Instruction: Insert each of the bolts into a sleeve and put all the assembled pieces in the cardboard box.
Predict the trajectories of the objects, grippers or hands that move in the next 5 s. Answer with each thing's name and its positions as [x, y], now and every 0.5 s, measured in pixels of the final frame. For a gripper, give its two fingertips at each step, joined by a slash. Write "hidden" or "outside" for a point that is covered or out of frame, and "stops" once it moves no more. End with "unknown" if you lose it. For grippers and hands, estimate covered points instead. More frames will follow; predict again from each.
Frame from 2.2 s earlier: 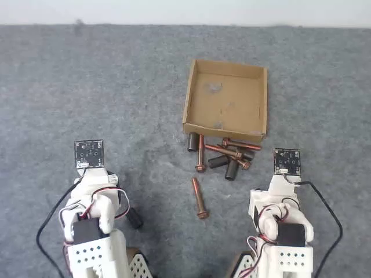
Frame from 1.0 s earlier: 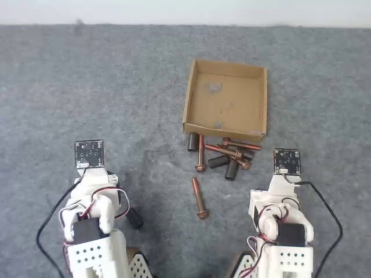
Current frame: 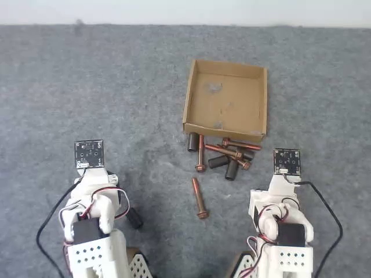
left gripper: [104, 175]/[110, 175] [74, 168]/[79, 167] [44, 161]/[49, 159] [18, 146]/[22, 143] [20, 158]/[25, 156] [18, 163]/[23, 160] [15, 163]/[20, 161] stops
right gripper: [271, 182]/[276, 183] [256, 179]/[261, 179] [241, 176]/[246, 175] [237, 175]/[242, 174] [232, 164]/[236, 163] [195, 180]/[198, 177] [165, 196]/[168, 191] [148, 206]/[154, 197] [131, 217]/[140, 203] [129, 223]/[140, 207] [128, 222]/[138, 207]

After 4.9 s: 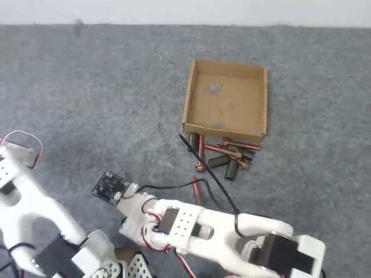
left gripper: [14, 162]/[19, 159] [14, 162]/[19, 159] [17, 161]/[22, 158] [27, 158]/[32, 155] [70, 152]/[75, 149] [93, 153]/[98, 152] [106, 154]/[111, 153] [106, 154]/[112, 154] [107, 155]/[112, 155] [107, 156]/[112, 155] [116, 157]/[121, 158]
right gripper: [127, 222]/[138, 206] [130, 222]/[138, 211] [142, 208]/[148, 200] [175, 173]/[182, 167] [277, 141]/[286, 141] [305, 165]/[313, 168] [325, 182]/[333, 187] [330, 188]/[338, 193] [330, 192]/[338, 198] [325, 196]/[332, 201] [325, 197]/[332, 203]

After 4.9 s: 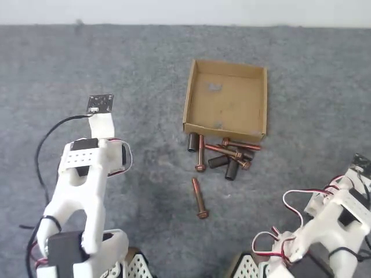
copper hex bolt: [199, 199] [199, 199] [199, 199] [199, 199] [199, 199] [203, 197] hidden hidden hidden [138, 158] [138, 157]
left gripper: [107, 156]/[112, 155] [150, 164]/[154, 169] [185, 190]/[183, 200] [195, 188]/[191, 204] [197, 191]/[191, 207] [204, 196]/[201, 205] [207, 196]/[206, 202] [189, 180]/[191, 185] [141, 147]/[147, 148] [135, 149]/[141, 149] [135, 148]/[141, 149]

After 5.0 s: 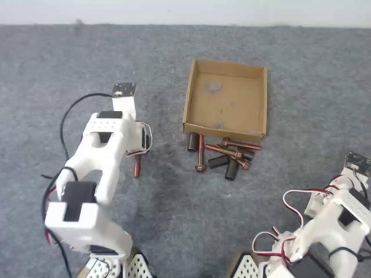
black cylindrical sleeve: hidden hidden hidden hidden hidden [272, 72] [246, 88] [221, 117] [208, 130] [198, 138] [187, 148]
copper hex bolt: [138, 157] [137, 155] [132, 155] [120, 163] [112, 165] [114, 162] [117, 161] [118, 159] [118, 159] [119, 160] [126, 137]
left gripper: [135, 148]/[141, 149] [134, 146]/[140, 146] [129, 146]/[135, 147] [116, 154]/[122, 153] [108, 157]/[114, 156] [109, 154]/[116, 152] [113, 152]/[120, 151] [114, 150]/[120, 149] [114, 151]/[121, 150] [115, 152]/[121, 151] [122, 128]/[129, 127]
right gripper: [324, 196]/[333, 201] [324, 195]/[332, 200] [323, 192]/[332, 196] [323, 142]/[332, 145] [305, 92]/[314, 93] [273, 74]/[284, 74] [241, 86]/[252, 86] [215, 116]/[228, 114] [202, 130]/[215, 127] [192, 138]/[204, 134] [181, 149]/[192, 144]

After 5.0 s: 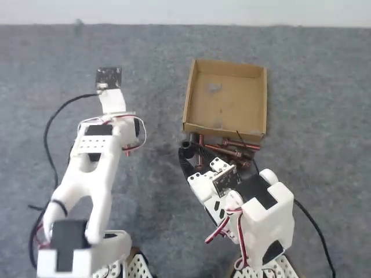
copper hex bolt: [126, 137] [151, 110] [166, 108] [178, 113] [181, 119] [181, 123] [181, 124] [181, 123] [182, 123] [184, 123] [185, 126]
left gripper: [122, 128]/[129, 127] [148, 102]/[154, 103] [162, 100]/[169, 101] [173, 107]/[180, 109] [177, 114]/[184, 116] [176, 117]/[183, 119] [177, 118]/[184, 120] [177, 117]/[184, 120] [178, 117]/[185, 119] [180, 117]/[187, 119] [181, 120]/[188, 122]

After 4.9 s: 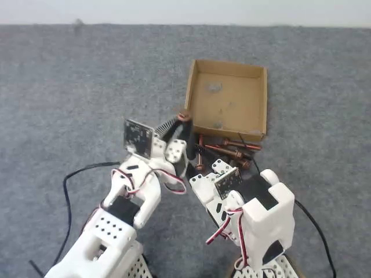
black cylindrical sleeve: [190, 150] [192, 150] [192, 150] [194, 149] [196, 147] [198, 145] [201, 143] [203, 142] [203, 142] [205, 139] [215, 132]
copper hex bolt: [185, 125] [188, 127] [188, 127] [191, 130] [194, 133] [197, 136] [200, 138] [203, 140] [203, 140] [205, 137] [215, 129]
left gripper: [181, 119]/[188, 122] [184, 122]/[191, 124] [184, 122]/[191, 124] [187, 125]/[194, 127] [190, 128]/[197, 130] [193, 130]/[199, 133] [192, 129]/[206, 135] [190, 127]/[214, 137] [179, 119]/[204, 125] [155, 119]/[172, 121] [129, 135]/[133, 136]
right gripper: [184, 151]/[195, 145] [186, 151]/[198, 145] [186, 151]/[198, 145] [188, 149]/[200, 144] [191, 147]/[202, 142] [193, 145]/[205, 139] [195, 143]/[207, 138] [198, 142]/[210, 138] [197, 142]/[209, 137] [199, 139]/[212, 134] [209, 130]/[222, 127]

